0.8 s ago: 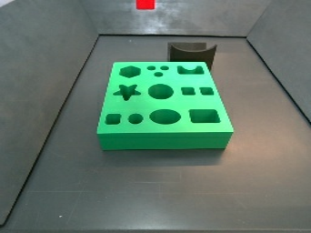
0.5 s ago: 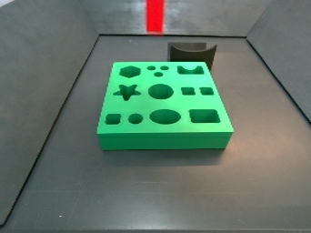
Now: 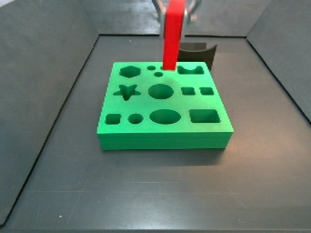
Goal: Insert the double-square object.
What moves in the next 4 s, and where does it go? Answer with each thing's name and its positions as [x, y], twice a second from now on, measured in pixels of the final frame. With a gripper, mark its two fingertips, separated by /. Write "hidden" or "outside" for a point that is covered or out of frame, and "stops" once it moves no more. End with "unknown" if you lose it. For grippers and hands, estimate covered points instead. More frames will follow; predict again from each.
red double-square peg: [173, 32] [185, 51] [190, 58] [194, 61] [197, 65] [202, 64] [203, 68] [200, 75] [198, 80]
gripper: [183, 36]/[161, 34] [193, 60]/[174, 55] [194, 62]/[178, 55] [191, 64]/[180, 55] [188, 69]/[184, 59] [194, 67]/[192, 57] [194, 69]/[191, 59] [191, 75]/[189, 65] [188, 89]/[186, 79]

